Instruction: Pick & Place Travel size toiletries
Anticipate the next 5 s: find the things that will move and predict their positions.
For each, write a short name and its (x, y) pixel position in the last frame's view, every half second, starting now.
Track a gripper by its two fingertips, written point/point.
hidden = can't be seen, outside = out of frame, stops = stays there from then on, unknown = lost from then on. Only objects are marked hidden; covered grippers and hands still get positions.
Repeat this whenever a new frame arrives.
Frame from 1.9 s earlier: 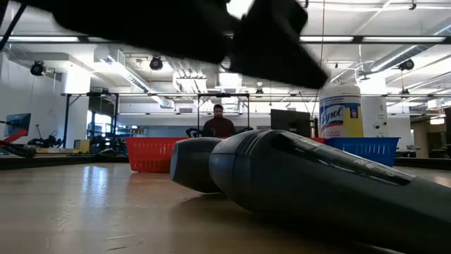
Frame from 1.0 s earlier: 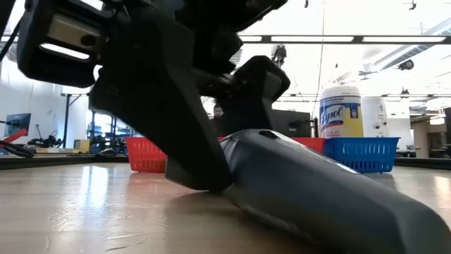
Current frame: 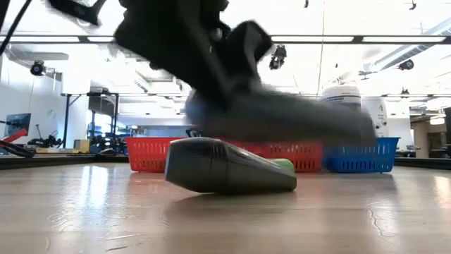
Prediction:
gray Dove bottle: (280, 118) (259, 37) (258, 30) (256, 27) (254, 34) (251, 79) (242, 158) (235, 159) (232, 159) (229, 159) (249, 118)
gray Dove bottle: (227, 167) (227, 167) (227, 167) (227, 167) (227, 167) (230, 170) (234, 176) (224, 179) stops
green bottle: (262, 172) (262, 172) (262, 172) (262, 172) (262, 172) (267, 173) (276, 176) (270, 178) (271, 177) stops
robot's left gripper: (262, 113)/(226, 103) (250, 40)/(251, 22) (244, 31)/(243, 16) (245, 37)/(245, 24) (244, 39)/(243, 26) (240, 46)/(238, 36) (222, 86)/(221, 84) (180, 141)/(172, 136) (163, 142)/(148, 144) (150, 132)/(136, 132) (160, 104)/(148, 101)
robot's right gripper: outside outside/(324, 20) (255, 1)/(284, 40) (249, 15)/(270, 43) (250, 20)/(267, 42) (247, 23)/(268, 51) (279, 81)/(301, 101) (235, 101)/(258, 114) (214, 144)/(248, 145) (212, 173)/(238, 175) (233, 118)/(249, 122)

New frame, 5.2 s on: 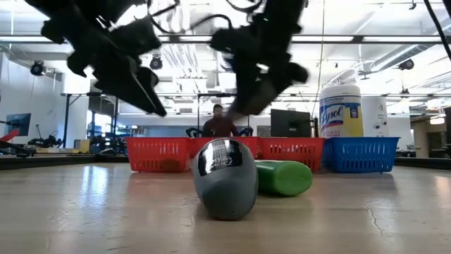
gray Dove bottle: (252, 101) (299, 102) (290, 122) (286, 140) stops
gray Dove bottle: (225, 179) (225, 179) (225, 179) (225, 179) (225, 179) (228, 180) (230, 180) (233, 178) (237, 174) (218, 74) (190, 4)
robot's left gripper: (164, 113)/(154, 109) (166, 101)/(165, 97) (152, 107)/(149, 103) (138, 120)/(127, 116) (124, 120)/(98, 116) (142, 81)/(104, 76) (207, 99)/(158, 107) (250, 133)/(196, 149) (241, 184)/(182, 200) (224, 130)/(180, 125) outside
robot's right gripper: (236, 108)/(254, 113) (288, 99)/(306, 106) (276, 125)/(299, 132) (268, 103)/(300, 106) (237, 78)/(306, 108) (347, 88)/outside (404, 27)/outside (406, 8)/outside (404, 20)/outside outside outside

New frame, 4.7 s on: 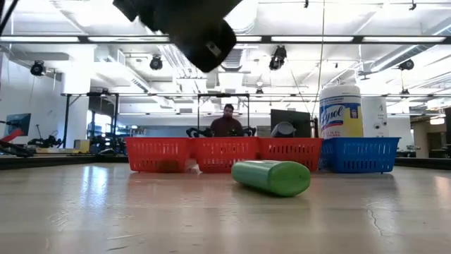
gray Dove bottle: (284, 141) (284, 141) (284, 141) (284, 141) (284, 141) (285, 141) (288, 141) (292, 141) stops
gray Dove bottle: (204, 8) (180, 1) (180, 0) (180, 0) hidden (289, 82) (273, 120) (272, 142) (271, 146) stops
robot's left gripper: (213, 46)/(179, 11) outside outside outside (228, 50)/outside (176, 83)/(161, 53) (153, 97)/(138, 72) (161, 89)/(144, 66) (163, 82)/(136, 61) (166, 93)/(142, 72) (174, 74)/(150, 37)
robot's right gripper: outside outside outside outside outside/(282, 11) (271, 80)/(285, 83) (263, 113)/(276, 115) (258, 110)/(281, 113) (263, 71)/(296, 87) (266, 137)/(316, 131) (228, 138)/(295, 144)

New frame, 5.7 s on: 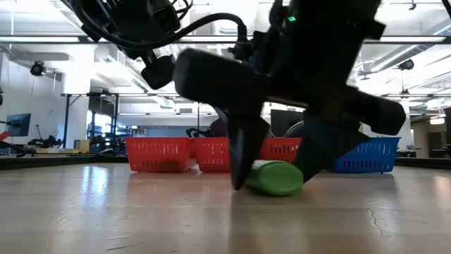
green bottle: (271, 177) (263, 94) (254, 6) (254, 1) (254, 2) (254, 3) (255, 6) (257, 8) (235, 28) (168, 82) (170, 104)
robot's left gripper: (183, 77)/(168, 42) (185, 80)/(171, 49) (187, 66)/(151, 62) (219, 17)/(194, 19) (241, 2)/(218, 1) (240, 2)/outside (252, 8)/(240, 12) (248, 4)/(241, 7) (232, 36)/(227, 40) (165, 85)/(169, 81) (149, 116)/(158, 108)
robot's right gripper: (239, 189)/(291, 189) (268, 204)/(292, 201) (259, 11)/(275, 28) outside/(267, 12) outside/(268, 13) outside/(268, 15) outside/(266, 14) outside/(266, 14) outside/(273, 18) outside/(321, 23) (288, 6)/(319, 27)

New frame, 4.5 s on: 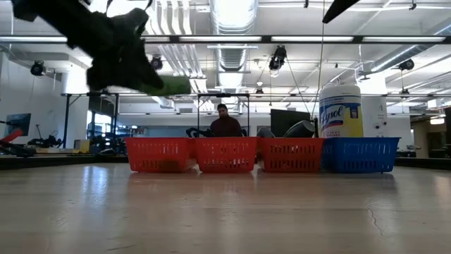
green bottle: (163, 86) (170, 106) (177, 125) (175, 138) (170, 150) (168, 157) stops
robot's left gripper: (161, 89)/(165, 84) (150, 118)/(158, 110) (166, 124)/(178, 111) (165, 117)/(178, 103) (164, 58)/(167, 40) (149, 48)/(146, 28) (153, 34)/(152, 22) (153, 50)/(155, 41) (147, 66)/(152, 59) (147, 70)/(153, 65) (148, 70)/(153, 65)
robot's right gripper: outside/(322, 24) (289, 6)/(318, 27) (287, 5)/(314, 24) outside/(318, 21) outside/(338, 24) outside outside/(224, 19) (266, 34)/(274, 48) (300, 51)/(310, 54) (304, 26)/(310, 30) (353, 22)/(363, 25)

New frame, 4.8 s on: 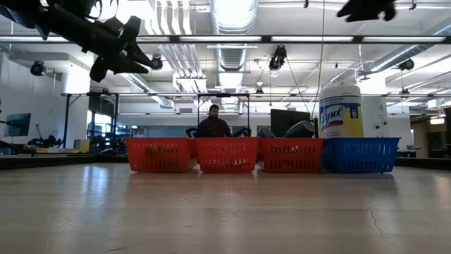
robot's left gripper: (148, 70)/(153, 65) (149, 70)/(154, 64) (149, 69)/(154, 64) (149, 69)/(154, 64) (150, 70)/(154, 65) (148, 71)/(153, 66) (148, 71)/(153, 66) (155, 51)/(159, 44) (153, 45)/(156, 38) (127, 30)/(129, 23) (78, 51)/(84, 49)
robot's right gripper: (329, 17)/(337, 22) (373, 56)/(387, 57) (373, 86)/(392, 84) (391, 99)/(417, 98) (409, 100)/(444, 97) (396, 96)/(422, 96) (392, 92)/(413, 93) (393, 93)/(411, 94) (393, 93)/(411, 94) (391, 92)/(413, 94) (389, 92)/(415, 94)

